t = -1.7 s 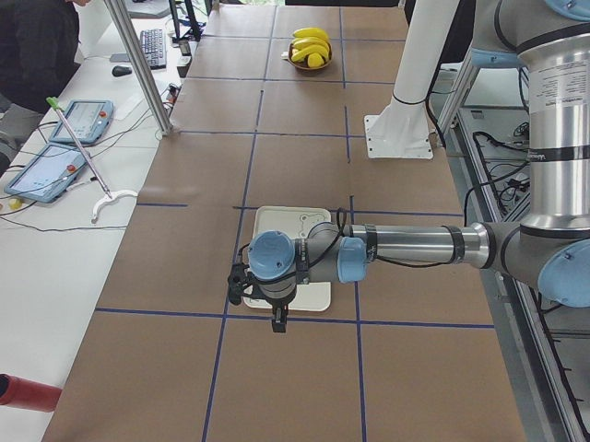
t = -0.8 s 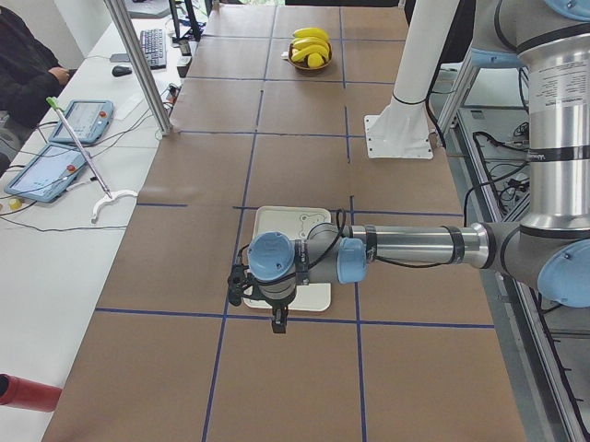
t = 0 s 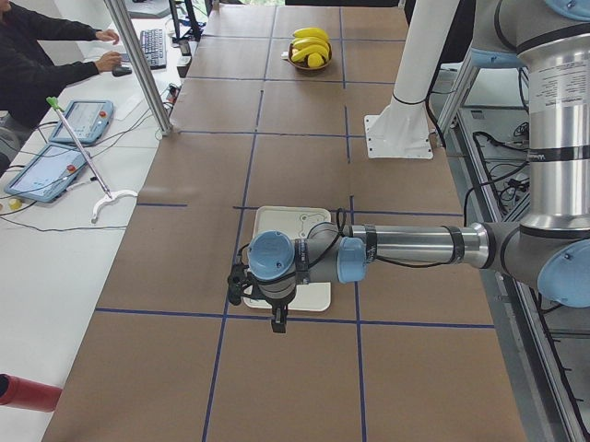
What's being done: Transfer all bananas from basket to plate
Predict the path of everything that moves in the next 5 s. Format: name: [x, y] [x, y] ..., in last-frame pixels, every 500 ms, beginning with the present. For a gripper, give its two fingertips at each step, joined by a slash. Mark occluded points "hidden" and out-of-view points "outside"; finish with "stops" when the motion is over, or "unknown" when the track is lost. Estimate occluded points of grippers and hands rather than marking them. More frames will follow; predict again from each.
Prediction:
robot's right gripper: outside outside outside outside [290, 0]/outside [293, 1]/outside [305, 12]/[305, 6] [311, 24]/[311, 17] [316, 32]/[315, 24] [320, 38]/[319, 30] [319, 38]/[319, 33]

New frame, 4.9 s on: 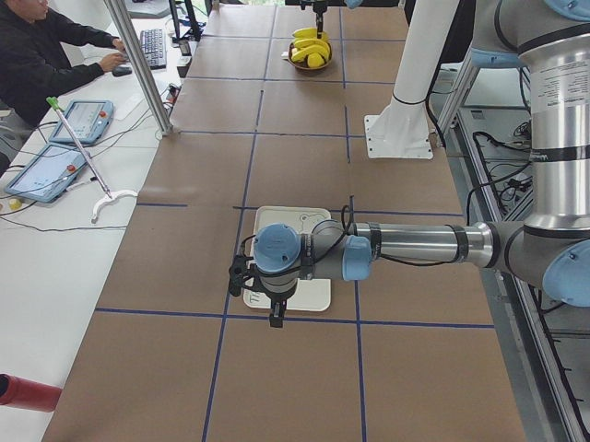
bright yellow banana: [312, 34] [311, 28] [310, 22] [307, 23] [300, 31] [294, 40] [295, 52] [306, 67] [311, 73] [315, 78] [315, 78]
robot's left gripper: [279, 318]/[284, 284] [279, 318]/[284, 284] [279, 318]/[284, 283] [278, 317]/[283, 283] [269, 298]/[274, 264] [252, 239]/[255, 209] [252, 178]/[251, 152] [270, 121]/[262, 97] [289, 96]/[281, 73] [302, 88]/[295, 66] [307, 86]/[301, 65]
robot's right gripper: [319, 39]/[319, 32] [318, 35]/[318, 32] [318, 26]/[318, 24] [312, 8]/[312, 6] [296, 16]/[295, 13] [296, 44]/[296, 41] [305, 61]/[305, 60] [313, 73]/[313, 73] [318, 79]/[318, 80] stops

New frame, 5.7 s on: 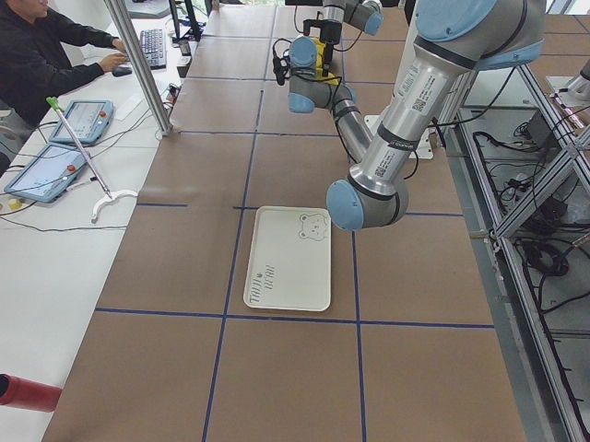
bright yellow banana: [315, 78] [303, 93] [290, 127] [282, 185] [281, 258] [282, 273] stops
robot's left gripper: [306, 81]/[304, 71] [300, 90]/[298, 81] [276, 139]/[275, 130] [269, 224]/[268, 214] [270, 272]/[269, 262] [271, 281]/[270, 271] [274, 280]/[273, 271] [275, 277]/[275, 266] [277, 276]/[275, 252] [276, 246]/[276, 222] [279, 233]/[279, 210]
robot's right gripper: [323, 76]/[322, 79] [324, 67]/[322, 72] [313, 60]/[313, 64] [304, 56]/[306, 57] [302, 55]/[305, 56] [301, 52]/[305, 52] [301, 52]/[304, 52] [300, 52]/[304, 51] [299, 51]/[303, 50] [300, 36]/[300, 30] [305, 28]/[304, 20]

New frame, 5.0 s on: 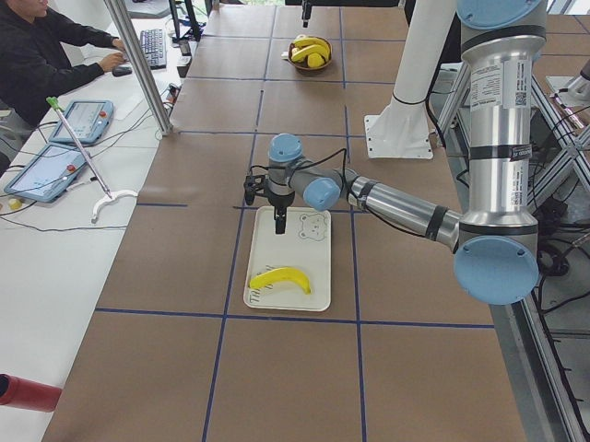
darker yellow banana: [311, 42] [311, 42] [311, 42] [311, 42] [311, 42] [311, 42] [311, 42] [311, 42] [304, 32] [298, 22] [291, 21]
robot's left gripper: [279, 233]/[279, 210] [279, 231]/[279, 208] [278, 228]/[277, 205] [277, 227]/[277, 204] [277, 227]/[277, 204] [277, 228]/[277, 205] [277, 228]/[277, 205] [277, 228]/[277, 205] [277, 228]/[277, 205] [278, 227]/[278, 204] [274, 214]/[273, 192]
robot's right gripper: [305, 28]/[304, 21] [311, 32]/[311, 24] [316, 36]/[316, 29] [319, 41]/[319, 35] [320, 43]/[319, 37] [319, 43]/[318, 40] [318, 44]/[318, 40] [319, 42]/[319, 38] [322, 28]/[321, 25] [315, 12]/[313, 10] [295, 16]/[294, 15]

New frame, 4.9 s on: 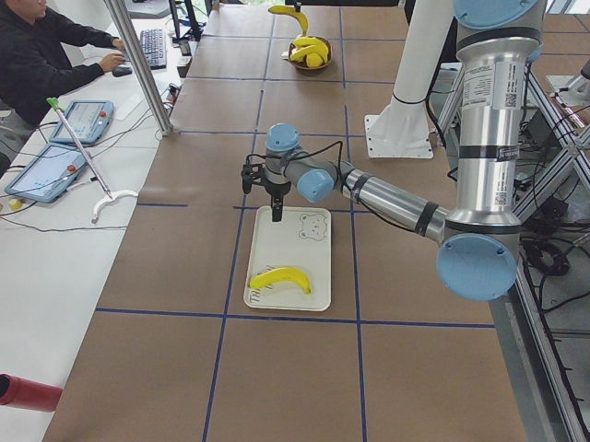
darker yellow banana: [292, 15] [288, 42] [301, 67] [313, 86] [316, 85] [318, 84] [318, 84] [316, 85] [312, 110] [306, 164] [299, 218]
robot's left gripper: [275, 221]/[275, 198] [276, 176]/[272, 154] [278, 131]/[273, 108] [293, 106]/[288, 82] [304, 95]/[300, 71] [310, 92]/[306, 70] [309, 86]/[308, 76] [309, 86]/[308, 77] [290, 110]/[288, 102] [274, 180]/[272, 172] [285, 239]/[283, 232]
robot's right gripper: [298, 12]/[297, 11] [294, 40]/[294, 40] [309, 72]/[308, 70] [318, 82]/[317, 79] [322, 83]/[320, 81] [324, 83]/[322, 81] [324, 83]/[322, 81] [325, 79]/[322, 76] [324, 70]/[320, 68] [313, 65]/[312, 62] [310, 63]/[309, 59]

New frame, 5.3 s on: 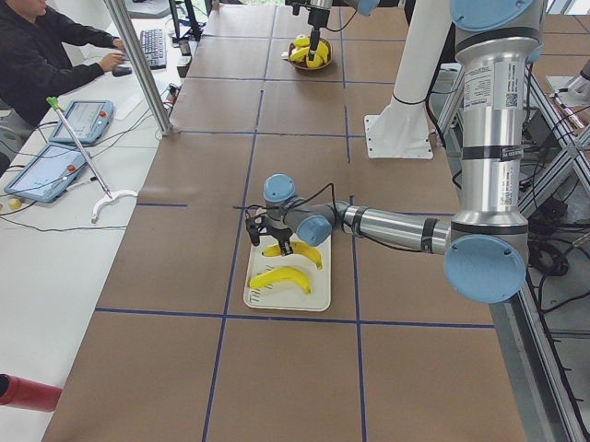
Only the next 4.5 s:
robot's left gripper: [285, 256]/[282, 249] [284, 258]/[280, 241] [283, 240]/[279, 217] [277, 218]/[272, 195] [274, 203]/[268, 180] [276, 192]/[270, 169] stops
robot's right gripper: [309, 59]/[309, 56] [307, 55]/[308, 51] [311, 45]/[311, 39] [314, 39]/[313, 31] [316, 41]/[315, 35] [315, 48]/[313, 41] [315, 50]/[313, 43] [315, 51]/[314, 44] [316, 52]/[316, 46] [317, 52]/[316, 49]

